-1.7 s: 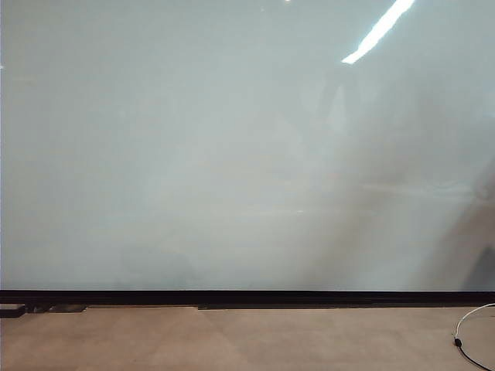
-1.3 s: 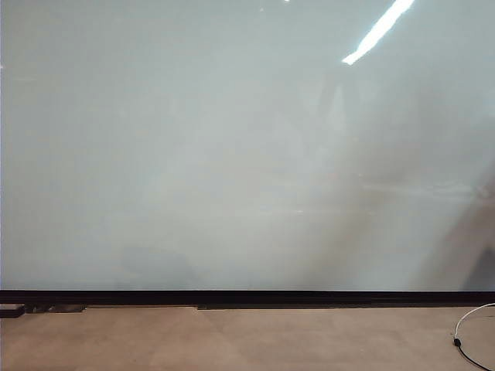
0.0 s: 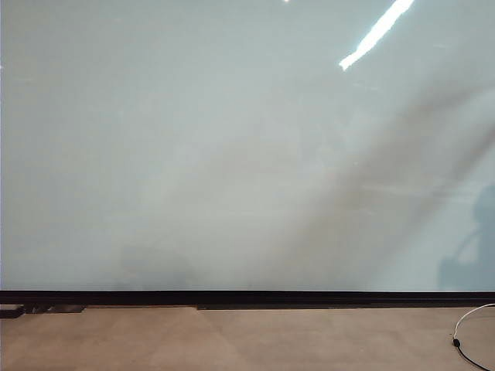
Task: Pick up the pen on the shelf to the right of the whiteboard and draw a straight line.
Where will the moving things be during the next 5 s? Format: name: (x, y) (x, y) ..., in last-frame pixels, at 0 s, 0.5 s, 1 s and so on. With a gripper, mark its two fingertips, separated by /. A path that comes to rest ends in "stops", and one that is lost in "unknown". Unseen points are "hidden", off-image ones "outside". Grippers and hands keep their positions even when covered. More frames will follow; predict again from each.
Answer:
black and white marker pen: hidden hidden (391, 109) (317, 124) (243, 144) (228, 156) (230, 162) (242, 168) (252, 169) (262, 169) (301, 165)
robot's right gripper: outside outside (482, 64)/(489, 65) (317, 119)/(322, 120) (236, 143)/(241, 145) (239, 146)/(243, 147) (242, 161)/(246, 162) (252, 164)/(256, 165) (258, 166)/(262, 167) (269, 164)/(273, 165) (315, 161)/(320, 162)

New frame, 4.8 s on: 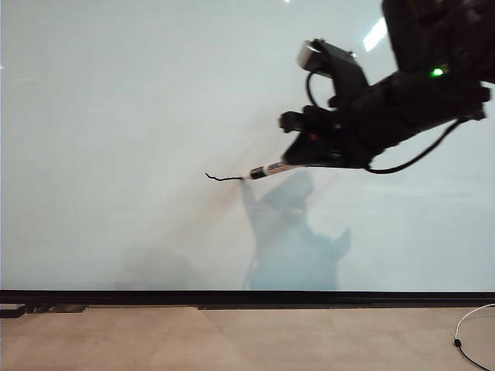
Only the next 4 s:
black and white marker pen: (278, 167) (327, 163) (377, 159) (415, 135) (454, 123) hidden hidden hidden hidden
robot's right gripper: (289, 159)/(294, 160) (338, 157)/(343, 157) (397, 146)/(402, 147) (409, 132)/(414, 133) outside outside outside outside outside

